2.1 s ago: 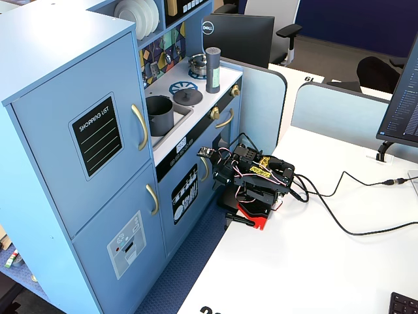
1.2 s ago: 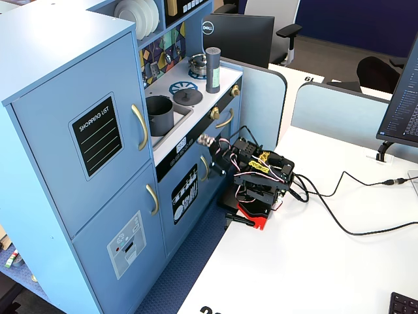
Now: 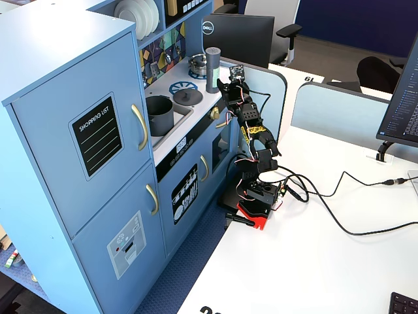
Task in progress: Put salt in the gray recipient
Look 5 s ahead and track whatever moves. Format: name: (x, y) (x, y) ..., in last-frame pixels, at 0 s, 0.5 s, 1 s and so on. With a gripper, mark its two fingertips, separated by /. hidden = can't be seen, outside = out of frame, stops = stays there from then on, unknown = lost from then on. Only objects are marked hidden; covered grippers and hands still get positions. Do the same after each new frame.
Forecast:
gray cylindrical salt shaker: (213, 70) (213, 70) (213, 70) (213, 70) (213, 70) (210, 68) (202, 62) (179, 61) (167, 73) (155, 85) (153, 91)
black robot gripper: (217, 79)/(225, 81) (207, 76)/(226, 77) (201, 71)/(220, 71) (197, 71)/(217, 69) (196, 65)/(215, 65) (200, 66)/(214, 63) (191, 59)/(208, 58) (168, 54)/(184, 61) (160, 72)/(167, 66) (152, 90)/(150, 71) (150, 99)/(147, 77)

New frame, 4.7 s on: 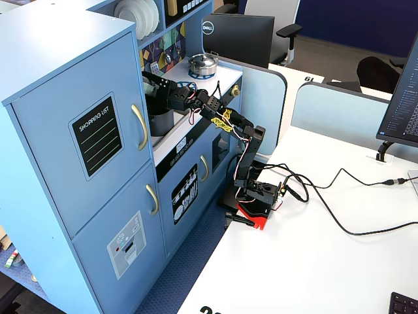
gray cylindrical salt shaker: (150, 90) (154, 92) (153, 83) (155, 88) (152, 83) (154, 89) (152, 87) (150, 88) (150, 90) (155, 76) (179, 61)
black robot gripper: (149, 97)/(144, 73) (151, 100)/(149, 79) (148, 92)/(150, 68) (149, 96)/(153, 76) (147, 92)/(150, 70) (149, 97)/(152, 77) (148, 96)/(150, 75) (146, 96)/(148, 75) (146, 98)/(146, 76) (154, 85)/(150, 63) (173, 61)/(181, 57)

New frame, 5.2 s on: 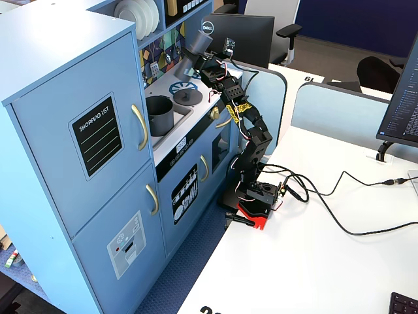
gray cylindrical salt shaker: (193, 56) (216, 56) (214, 65) (211, 66) (212, 70) stops
black robot gripper: (182, 50)/(199, 57) (206, 54)/(222, 53) (204, 62)/(219, 60) (201, 64)/(216, 62) (201, 68)/(217, 66) (199, 73)/(218, 71) (210, 84)/(227, 82) (203, 130)/(216, 126) (202, 172)/(213, 167) (209, 185)/(214, 184) (213, 189)/(215, 188)

